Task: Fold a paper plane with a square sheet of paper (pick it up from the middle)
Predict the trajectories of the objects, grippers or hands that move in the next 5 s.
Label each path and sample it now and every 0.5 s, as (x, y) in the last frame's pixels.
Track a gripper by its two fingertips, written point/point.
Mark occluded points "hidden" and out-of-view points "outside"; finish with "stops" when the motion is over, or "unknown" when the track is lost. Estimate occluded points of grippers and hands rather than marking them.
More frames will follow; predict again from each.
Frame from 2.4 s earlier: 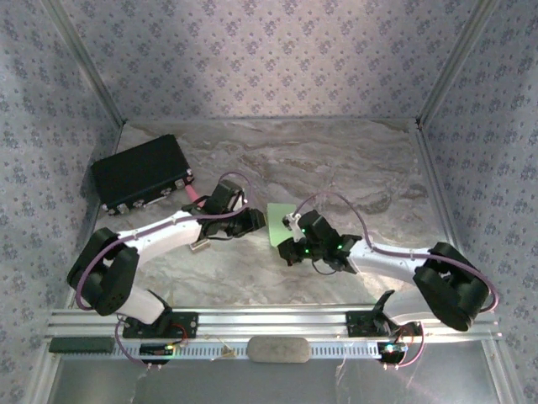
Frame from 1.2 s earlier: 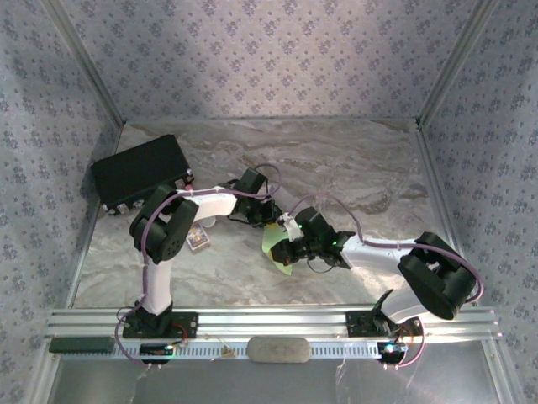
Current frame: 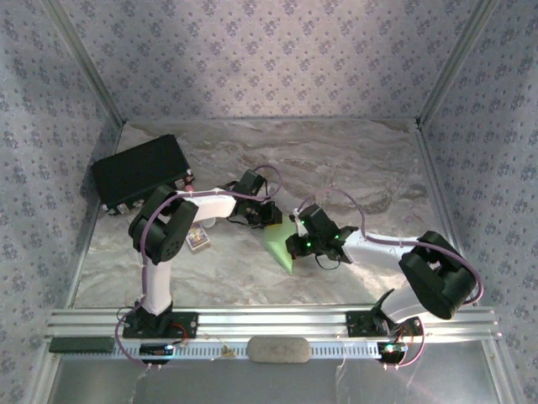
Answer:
robot's left gripper: (278, 225)/(281, 224) (278, 225)/(281, 224) (278, 225)/(281, 224) (278, 225)/(281, 224) (278, 225)/(281, 224) (278, 225)/(281, 224) (278, 225)/(281, 223) (268, 213)/(272, 212) (279, 238)/(279, 238) (282, 239)/(282, 239) (280, 245)/(280, 245)

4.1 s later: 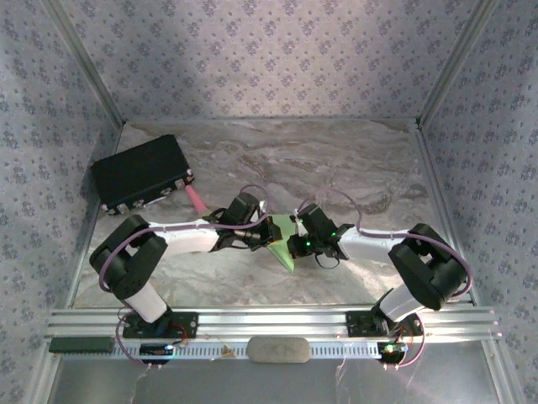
robot's left gripper: (282, 238)/(282, 238) (282, 240)/(282, 240) (279, 246)/(279, 246) stops
robot's right gripper: (290, 246)/(291, 246) (291, 246)/(291, 246) (291, 246)/(291, 246) (291, 246)/(291, 246) (289, 235)/(298, 235) (280, 255)/(281, 255) (278, 260)/(278, 260) (281, 263)/(282, 263) (286, 267)/(287, 267) (292, 270)/(293, 270) (285, 259)/(286, 259)

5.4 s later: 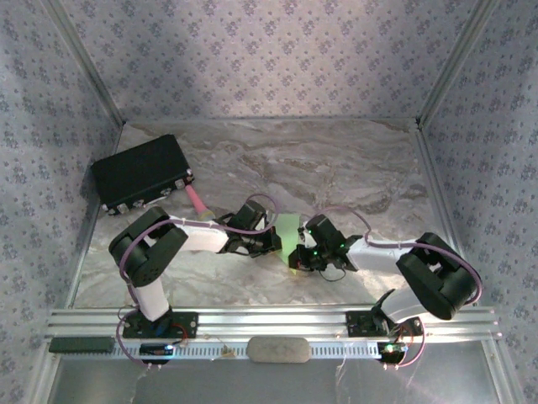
robot's left gripper: (280, 247)/(280, 247) (282, 244)/(282, 244) (283, 252)/(283, 252) (284, 250)/(284, 250) (282, 248)/(282, 248) (274, 240)/(274, 240) (269, 236)/(269, 236) (268, 229)/(268, 229) (273, 240)/(273, 240) stops
robot's right gripper: (289, 265)/(290, 265) (290, 265)/(290, 265) (290, 264)/(290, 264) (286, 257)/(286, 258) (288, 259)/(288, 260) (288, 259)/(288, 259) (288, 259)/(288, 259) (288, 259)/(288, 259) (288, 259)/(288, 259) (275, 246)/(275, 247) (279, 253)/(281, 253)

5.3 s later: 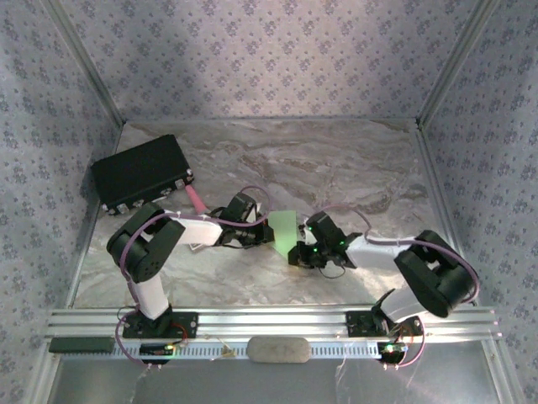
robot's left gripper: (273, 239)/(273, 239) (273, 239)/(273, 239) (274, 239)/(274, 239) (277, 235)/(278, 234) (273, 240)/(273, 240) (262, 234)/(262, 233) (253, 224)/(258, 222) (253, 224)/(262, 223) (247, 224)/(257, 223) (245, 228)/(255, 226) (245, 226)/(260, 222)
robot's right gripper: (288, 261)/(290, 261) (296, 260)/(299, 260) (291, 257)/(291, 257) (292, 258)/(292, 258) (292, 257)/(292, 257) (293, 258)/(293, 258) (305, 241)/(314, 243) (309, 239)/(319, 242) (297, 240)/(304, 242) (294, 241)/(297, 242) (296, 239)/(296, 239)

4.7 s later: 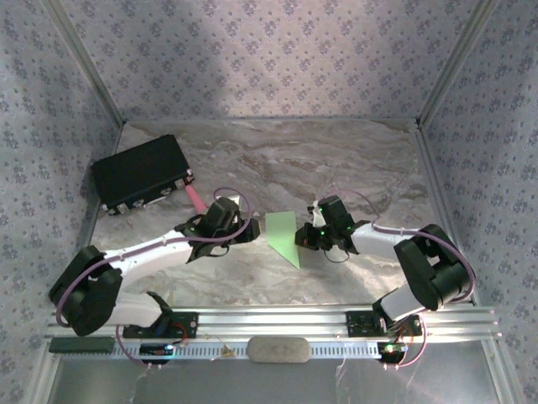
robot's left gripper: (245, 230)/(256, 228) (252, 229)/(267, 224) (266, 229)/(277, 224) (275, 222)/(277, 221) (271, 228)/(272, 228) (273, 226)/(276, 224) stops
robot's right gripper: (295, 241)/(295, 241) (297, 239)/(298, 239) (298, 239)/(298, 239) (298, 239)/(299, 239) (296, 235)/(306, 234) (287, 261)/(297, 250) (287, 256)/(297, 246) (289, 256)/(297, 248) (290, 256)/(296, 250) stops

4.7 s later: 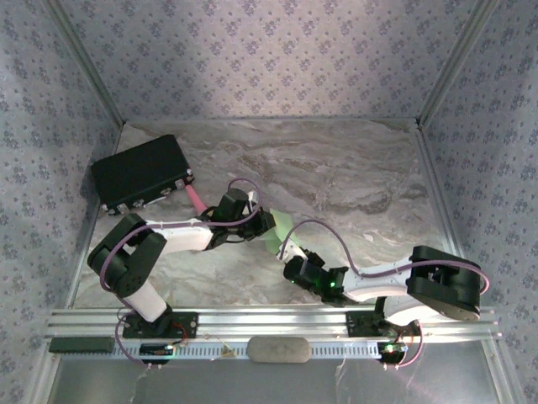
robot's left gripper: (275, 224)/(276, 223) (274, 225)/(277, 223) (266, 226)/(276, 219) (265, 227)/(276, 220) (265, 231)/(276, 223) (270, 229)/(275, 225) stops

